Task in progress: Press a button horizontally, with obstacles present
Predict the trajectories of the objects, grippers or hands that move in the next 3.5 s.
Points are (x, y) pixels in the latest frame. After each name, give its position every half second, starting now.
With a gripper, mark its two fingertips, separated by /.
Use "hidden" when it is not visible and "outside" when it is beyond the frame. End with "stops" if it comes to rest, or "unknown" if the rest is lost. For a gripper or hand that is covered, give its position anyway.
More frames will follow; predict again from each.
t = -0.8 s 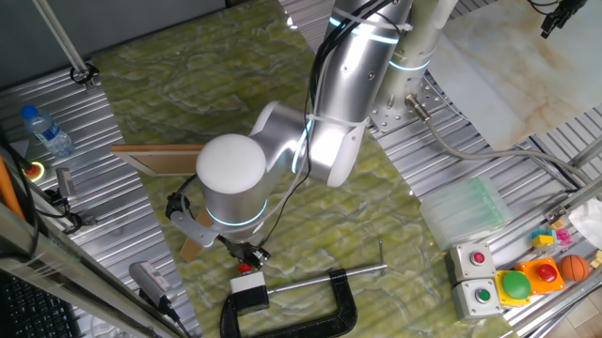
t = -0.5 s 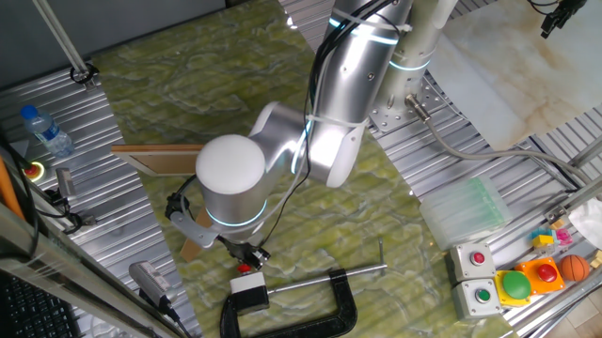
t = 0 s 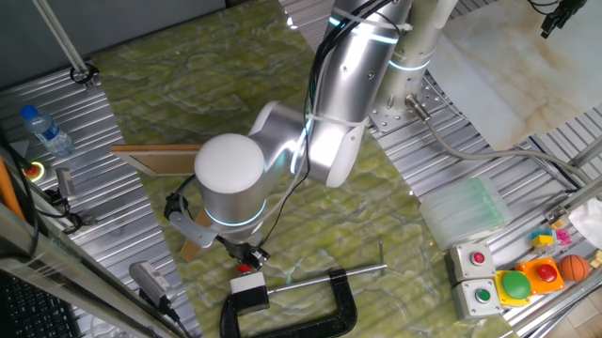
gripper: (245, 261)/(245, 261) (243, 264)/(243, 264) (243, 265)/(243, 265) (239, 259)/(239, 259) (237, 249)/(237, 249) (240, 243)/(240, 243) (245, 231)/(245, 231) (250, 224)/(250, 224)

